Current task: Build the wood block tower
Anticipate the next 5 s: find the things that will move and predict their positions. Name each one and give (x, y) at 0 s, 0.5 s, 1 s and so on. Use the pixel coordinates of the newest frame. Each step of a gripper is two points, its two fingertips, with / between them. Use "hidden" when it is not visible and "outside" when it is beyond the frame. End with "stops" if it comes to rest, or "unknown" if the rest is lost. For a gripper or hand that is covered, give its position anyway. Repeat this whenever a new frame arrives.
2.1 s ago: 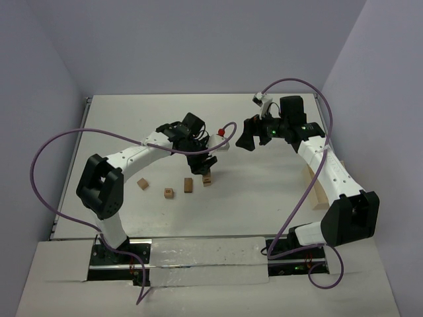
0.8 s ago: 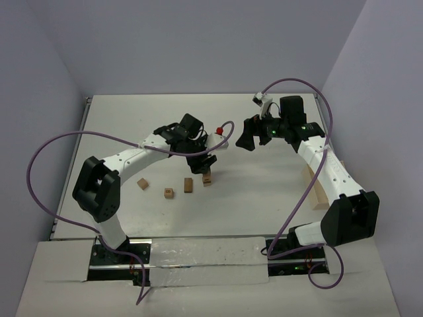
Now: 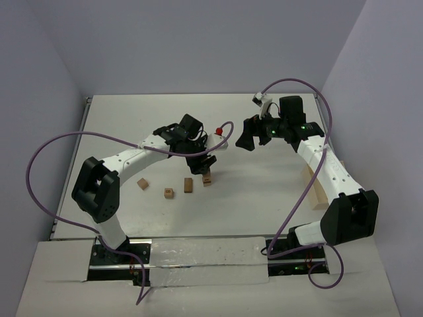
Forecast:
robot's left gripper: (203, 160)/(206, 173) (202, 161)/(206, 174) (203, 161)/(206, 174) (203, 161)/(207, 174) (203, 161)/(207, 174) (203, 160)/(207, 175) (202, 158)/(208, 177) (180, 140)/(188, 161) (143, 158)/(154, 173) (137, 176)/(140, 186) (137, 174)/(140, 182)

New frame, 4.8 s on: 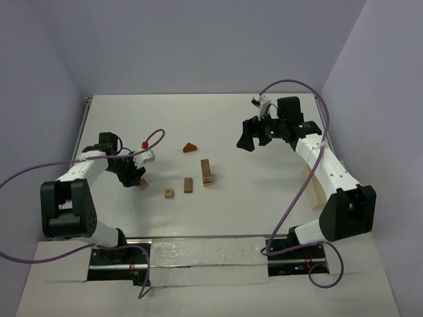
small light wood cube: (143, 184) (143, 184) (144, 185) (145, 185) (145, 184) (149, 182) (163, 178) (168, 180) (168, 186) stops
robot's left gripper: (136, 175)/(139, 184) (140, 172)/(143, 179) (143, 174)/(146, 180) (140, 173)/(144, 180) (141, 179)/(145, 185) (146, 178)/(149, 182) (164, 174)/(165, 179) (169, 177)/(169, 182) (168, 183)/(168, 189) (168, 184)/(168, 192) (167, 179)/(168, 191)

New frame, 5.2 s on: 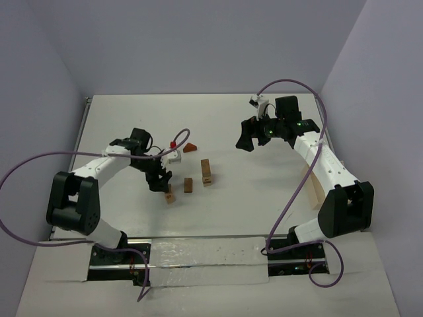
robot's left gripper: (166, 176)/(169, 191) (165, 188)/(168, 195) (168, 191)/(172, 199) (169, 189)/(172, 197) (171, 193)/(174, 202) (171, 192)/(174, 200) (170, 191)/(174, 199) (166, 188)/(173, 207) (160, 168)/(173, 186) (157, 176)/(166, 192) (161, 177)/(168, 193)

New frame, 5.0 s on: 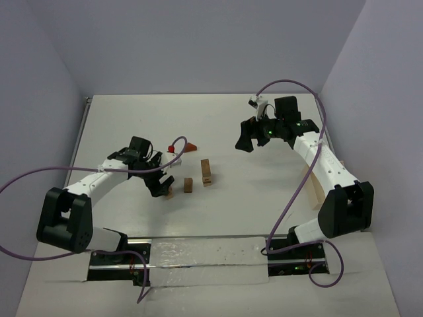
small light wood cube: (168, 189) hidden hidden hidden (169, 174) (162, 150) (167, 143) (172, 146) stops
wood cube with window marking: (169, 194) hidden hidden (167, 196) (169, 184) (164, 159) (170, 153) (175, 156) (177, 156) stops
robot's left gripper: (161, 177)/(168, 193) (165, 181)/(171, 198) (166, 186)/(170, 199) (165, 186)/(169, 199) (168, 168)/(171, 183) (162, 143)/(169, 160) (168, 139)/(174, 158) (174, 143)/(180, 161) stops
robot's right gripper: (236, 146)/(249, 137) (235, 147)/(249, 137) (235, 147)/(249, 138) (235, 147)/(249, 138) (235, 147)/(249, 138) (222, 142)/(224, 140) (199, 142)/(192, 151) (182, 136)/(177, 151) (175, 145)/(172, 157) (174, 150)/(172, 156) (174, 151)/(172, 157)

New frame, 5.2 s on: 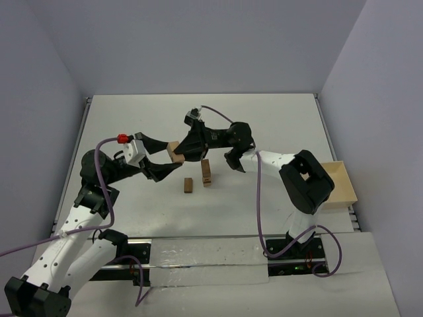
small light wood cube: (174, 148) (177, 140) (186, 145) (195, 147) (203, 151) hidden hidden hidden hidden hidden hidden
wood cube with window marking: (178, 158) (180, 148) (188, 152) (197, 154) (204, 159) (205, 165) stops
robot's left gripper: (175, 144)/(181, 162) (175, 137)/(181, 153) (184, 145)/(189, 158) (192, 143)/(196, 157) (201, 149)/(205, 163) (203, 158)/(206, 171) stops
robot's right gripper: (174, 151)/(172, 157) (210, 125)/(210, 133) (230, 137)/(247, 133) (245, 143)/(265, 136) stops

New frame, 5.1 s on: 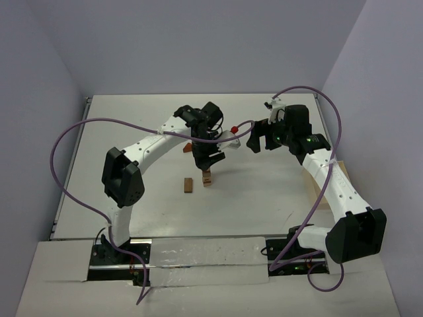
robot's left gripper: (202, 158)/(205, 171) (203, 158)/(206, 171) (203, 159)/(206, 171) (203, 159)/(206, 171) (203, 156)/(207, 175) (205, 138)/(209, 160) (153, 125)/(168, 142) (166, 172)/(173, 187) (183, 172)/(185, 191) (188, 178)/(186, 198) (189, 179)/(187, 194)

